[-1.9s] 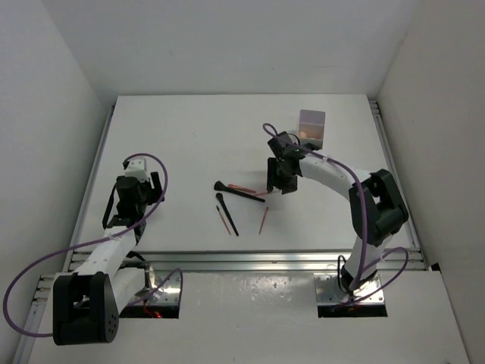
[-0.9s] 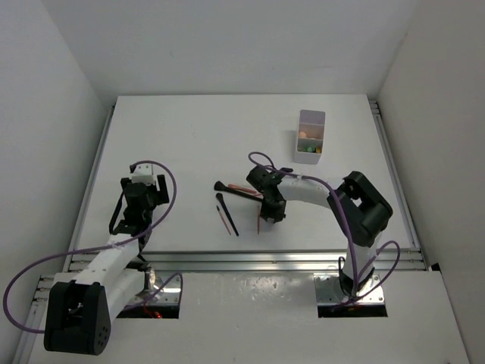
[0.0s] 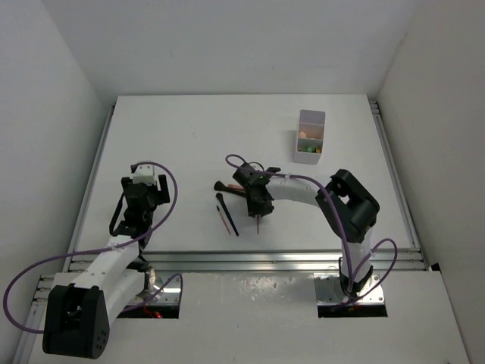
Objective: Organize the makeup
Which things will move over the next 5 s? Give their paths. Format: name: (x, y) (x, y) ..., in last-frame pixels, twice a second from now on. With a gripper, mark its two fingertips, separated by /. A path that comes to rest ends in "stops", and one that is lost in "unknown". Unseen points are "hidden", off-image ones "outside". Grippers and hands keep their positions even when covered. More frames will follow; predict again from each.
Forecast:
thin pink makeup pencil: (258, 220) (269, 180) (281, 140) hidden hidden hidden hidden hidden hidden hidden hidden
robot's left gripper: (141, 185)/(163, 184) (140, 185)/(163, 184) (140, 185)/(161, 184) (142, 170)/(163, 172) (156, 166)/(176, 171) (164, 167)/(184, 173) (170, 167)/(189, 174) (196, 182)/(212, 188) (208, 200)/(220, 203) (211, 207)/(222, 210) (213, 211)/(224, 214)
robot's right gripper: (255, 215)/(262, 214) (258, 215)/(258, 215) (265, 152)/(266, 152) (307, 94)/(308, 94) (310, 99)/(311, 99) (305, 117)/(315, 117) (312, 105)/(335, 107) (316, 163)/(341, 163) (327, 197)/(351, 199) (340, 211)/(365, 215) (343, 214)/(368, 217)

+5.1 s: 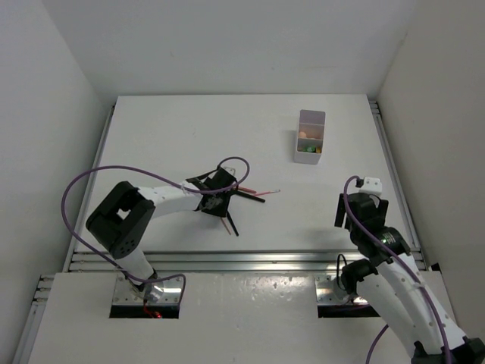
thin pink brush with black tip: (224, 220) (216, 222) (207, 216) (241, 136) (296, 92) hidden hidden hidden hidden hidden hidden
robot's left gripper: (215, 212)/(223, 214) (217, 213)/(217, 213) (207, 213)/(207, 213) (226, 152)/(226, 152) (300, 84)/(300, 84) (317, 114)/(317, 114) (306, 119)/(314, 125) (294, 77)/(313, 90) (142, 114)/(170, 118) (118, 176)/(144, 171) (120, 175)/(145, 170)
robot's right gripper: (344, 214)/(369, 218) (352, 216)/(378, 220) (353, 215)/(379, 218) (333, 209)/(360, 210) (317, 213)/(341, 210) (326, 216)/(351, 212) (332, 214)/(359, 210) (315, 206)/(339, 196) (239, 207)/(253, 192) (224, 219)/(237, 206) (220, 212)/(221, 212)

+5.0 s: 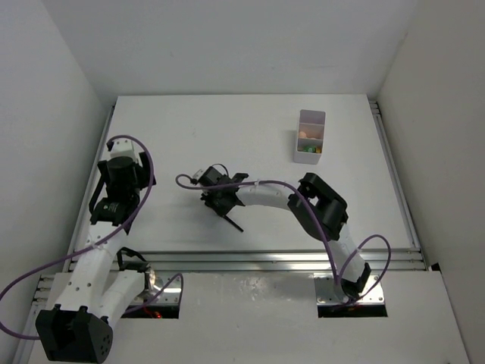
medium black makeup brush: (224, 216) (229, 167) (315, 100) (319, 104) (320, 97) (312, 113) (303, 116) stops
robot's left gripper: (120, 175)/(145, 170) (121, 176)/(144, 170) (133, 168)/(154, 163) (128, 164)/(149, 159) (125, 165)/(145, 160) (125, 161)/(146, 157) (131, 161)/(152, 158) (130, 179)/(151, 174) (138, 184)/(158, 180) (140, 174)/(161, 172) (137, 175)/(158, 173)
robot's right gripper: (220, 212)/(221, 212) (227, 163)/(228, 162) (317, 91)/(318, 91) (323, 98)/(324, 98) (324, 88)/(325, 88) (314, 109)/(320, 110) (297, 106)/(316, 105) (231, 190)/(234, 184) (263, 182)/(277, 184) (272, 183)/(280, 194) (266, 180)/(272, 191)

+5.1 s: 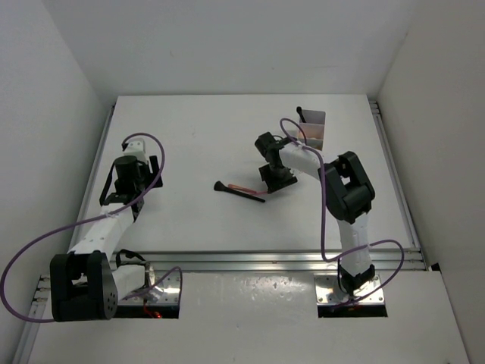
thin pink brush with pale tip: (267, 193) (264, 193) (289, 197) (301, 195) (299, 185) hidden hidden hidden hidden hidden hidden
robot's left gripper: (137, 176)/(157, 174) (134, 176)/(155, 174) (133, 176)/(154, 173) (135, 175)/(156, 173) (137, 174)/(158, 173) (137, 170)/(158, 170) (140, 167)/(161, 167) (139, 164)/(160, 165) (142, 165)/(162, 166) (143, 171)/(163, 172) (143, 173)/(163, 174)
robot's right gripper: (265, 181)/(271, 192) (272, 192)/(273, 193) (298, 196)/(298, 197) (302, 192)/(303, 192) (299, 174)/(299, 174) (305, 84)/(305, 84) (313, 92)/(313, 91) (307, 112)/(314, 111) (266, 131)/(281, 119) (241, 181)/(244, 176) (244, 194)/(247, 188)

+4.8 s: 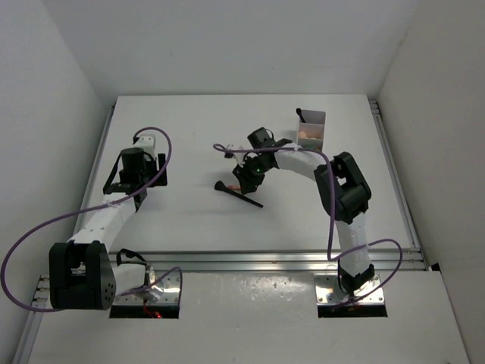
flat salmon-pink makeup tool: (242, 188) (242, 183) (242, 183) (242, 183) (242, 182) (249, 180) hidden hidden (321, 105) hidden hidden
robot's right gripper: (243, 192)/(246, 186) (245, 188)/(248, 183) (237, 185)/(239, 179) (238, 185)/(239, 175) (238, 185)/(239, 179) (246, 181)/(246, 179) (263, 130)/(264, 129) (327, 93)/(329, 93) (322, 104)/(324, 105) (305, 114)/(321, 115) (242, 143)/(257, 124)

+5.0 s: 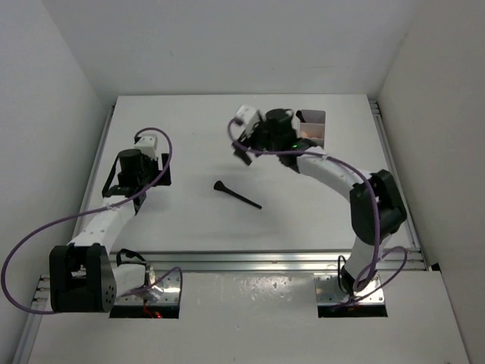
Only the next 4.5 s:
large black powder brush: (237, 195) (242, 189) (242, 188) (242, 189) (240, 190) (292, 98) (316, 94) (321, 103) (309, 112) (304, 115)
robot's right gripper: (236, 152)/(249, 133) (227, 207)/(235, 189) (230, 202)/(237, 187) (235, 192)/(242, 179) (240, 188)/(241, 187) (288, 91)/(289, 91) (322, 91)/(323, 91) (320, 103)/(321, 103) (313, 107)/(333, 110) (358, 136)/(386, 146)

